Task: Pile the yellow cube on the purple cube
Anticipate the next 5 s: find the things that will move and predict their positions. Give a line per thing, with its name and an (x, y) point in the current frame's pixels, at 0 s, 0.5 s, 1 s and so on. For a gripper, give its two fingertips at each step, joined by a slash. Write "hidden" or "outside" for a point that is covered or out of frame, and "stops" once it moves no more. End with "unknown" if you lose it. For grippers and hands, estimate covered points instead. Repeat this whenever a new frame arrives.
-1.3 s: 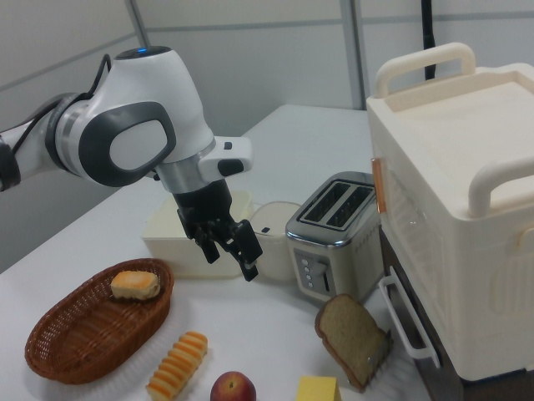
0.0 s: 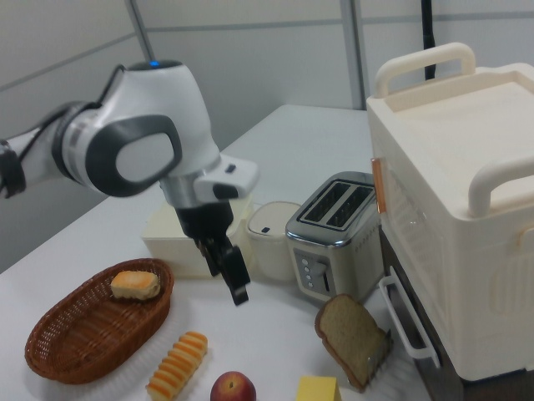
yellow cube: (319, 394) (319, 394) (319, 394) (319, 394) (319, 394) (319, 394) (322, 389) (332, 388) (352, 393) (371, 398) hidden
gripper: (242, 302)/(221, 275) (297, 377)/(289, 334) outside/(325, 353) outside/(321, 360) outside/(321, 367) outside/(319, 372) outside/(323, 383) (331, 388)/(326, 362) (340, 386)/(334, 357) outside outside

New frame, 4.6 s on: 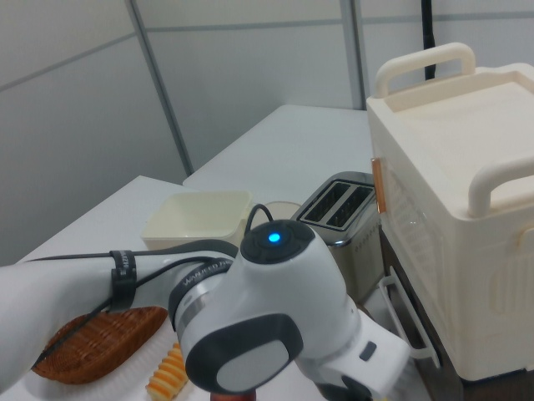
gripper: outside outside outside outside outside outside (330, 383)/(315, 333) (275, 309)/(260, 274) (272, 299)/(237, 278) (246, 268)/(208, 251) (248, 271)/(209, 254)

